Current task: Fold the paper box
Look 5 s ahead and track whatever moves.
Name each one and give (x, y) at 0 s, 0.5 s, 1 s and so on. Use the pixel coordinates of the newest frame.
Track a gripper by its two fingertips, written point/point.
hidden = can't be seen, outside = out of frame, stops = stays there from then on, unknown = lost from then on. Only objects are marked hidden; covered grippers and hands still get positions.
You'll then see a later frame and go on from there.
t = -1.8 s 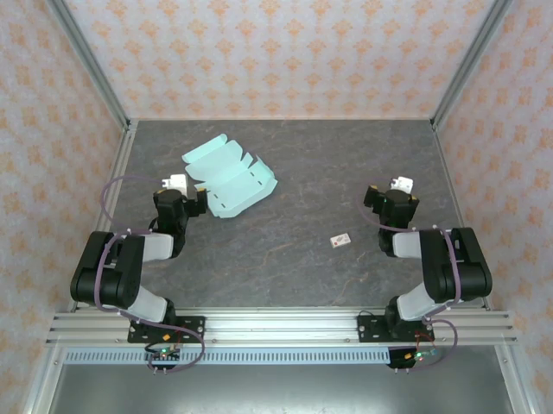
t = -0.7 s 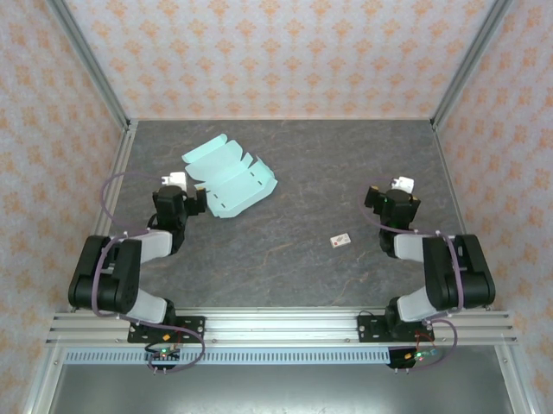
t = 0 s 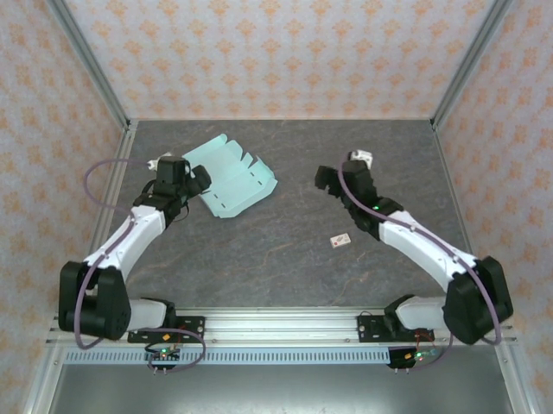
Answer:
light blue paper box: (230, 177) (230, 177) (249, 186) (282, 203) (286, 204) (283, 200) (257, 183) (251, 182) (252, 182) (248, 180) (285, 179)
robot's left gripper: (173, 190)/(200, 175) (193, 201)/(205, 192) (215, 206)/(218, 205) (248, 214)/(256, 209) (237, 190)/(253, 187) (242, 194)/(258, 194) (251, 223)/(264, 223) (262, 217)/(279, 218) (243, 209)/(261, 209) (226, 208)/(245, 207) (217, 203)/(236, 200)
robot's right gripper: (326, 170)/(355, 177) (297, 188)/(325, 192) (272, 199)/(291, 204) (293, 201)/(311, 208) (297, 241)/(317, 243) (304, 243)/(323, 247) (295, 181)/(309, 186) (299, 193)/(315, 200) (290, 183)/(299, 187) (285, 178)/(287, 179) (319, 168)/(319, 168)

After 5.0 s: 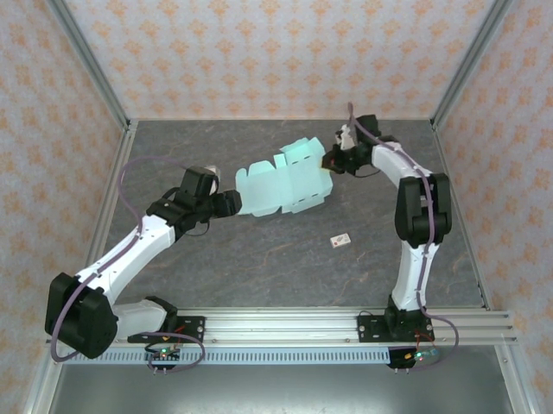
light blue paper box: (285, 179) (286, 192) (287, 195) (290, 196) (293, 199) (292, 203) (288, 204) (288, 202) (290, 198) stops
robot's left gripper: (217, 203)/(236, 200) (222, 192)/(242, 189) (237, 177)/(258, 178) (260, 149)/(276, 163) (275, 160)/(280, 169) (277, 168)/(277, 168) (273, 168)/(274, 168) (273, 167)/(273, 167) (269, 162)/(275, 167) (243, 168)/(257, 174) (253, 175)/(265, 186)
robot's right gripper: (319, 167)/(319, 167) (317, 171)/(317, 171) (315, 167)/(315, 167) (312, 164)/(312, 164) (312, 166)/(312, 166) (313, 167)/(313, 167) (307, 165)/(307, 165) (306, 163)/(307, 163) (308, 162)/(308, 162) (311, 169)/(312, 168) (315, 163)/(316, 163)

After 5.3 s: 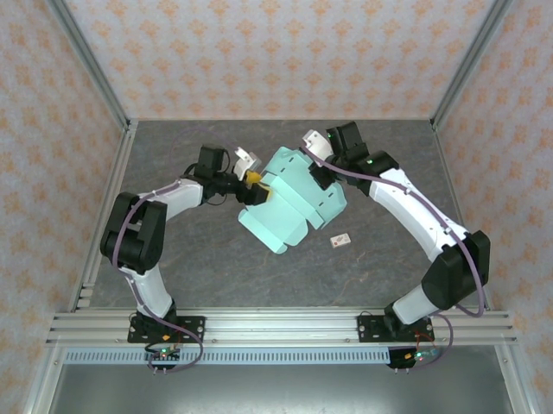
robot's left gripper: (262, 179)/(272, 192) (275, 184)/(278, 188) (277, 181)/(277, 181) (276, 177)/(276, 177) (273, 180)/(273, 180) (272, 181)/(273, 180) (273, 184)/(273, 184) (262, 194)/(271, 193) (227, 202)/(242, 201) (220, 211)/(235, 209) (216, 214)/(231, 212)
robot's right gripper: (314, 166)/(314, 166) (314, 166)/(314, 165) (310, 164)/(310, 164) (301, 167)/(301, 167) (297, 172)/(297, 172) (289, 181)/(289, 181) (302, 165)/(302, 165) (306, 173)/(306, 173) (304, 174)/(304, 174) (293, 172)/(293, 172) (292, 174)/(292, 174)

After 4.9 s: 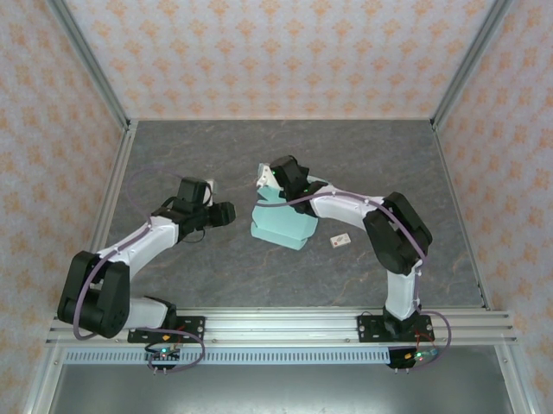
light blue paper box: (287, 207) (285, 206) (284, 204) (277, 193) (279, 201) (278, 203) (276, 204) (274, 206) (277, 208) stops
robot's left gripper: (217, 215)/(232, 212) (214, 208)/(229, 205) (223, 185)/(236, 182) (229, 196)/(242, 195) (242, 191)/(256, 194) (250, 190)/(262, 194) (254, 185)/(261, 188) (253, 188)/(257, 190) (257, 193)/(262, 197) (260, 197)/(267, 202) (253, 195)/(262, 199)
robot's right gripper: (291, 172)/(291, 172) (289, 171)/(289, 171) (285, 170)/(285, 170) (287, 158)/(287, 158) (291, 169)/(291, 169) (290, 169)/(290, 169) (290, 165)/(290, 165) (289, 166)/(289, 166) (291, 169)/(291, 169) stops

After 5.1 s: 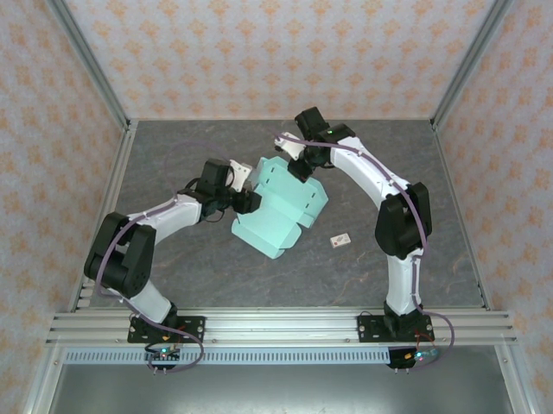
robot's left gripper: (248, 194)/(260, 199) (247, 190)/(261, 198) (256, 183)/(269, 191) (254, 181)/(267, 189) (263, 185)/(271, 191) (266, 192)/(275, 197) (255, 167)/(265, 173) (256, 155)/(266, 159) (266, 160)/(274, 164) (266, 168)/(275, 172) (215, 177)/(232, 178)

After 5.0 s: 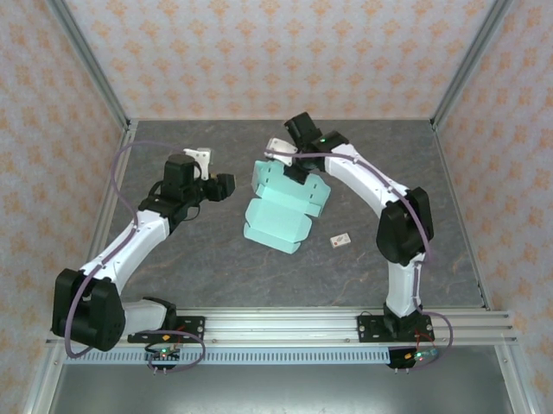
light blue paper box: (286, 205) (286, 211) (287, 204) (290, 204) (292, 202) (293, 200) stops
robot's left gripper: (214, 177)/(232, 178) (211, 185)/(228, 185) (225, 187)/(240, 189) (243, 185)/(255, 189) (252, 182)/(263, 188) (257, 183)/(265, 188) stops

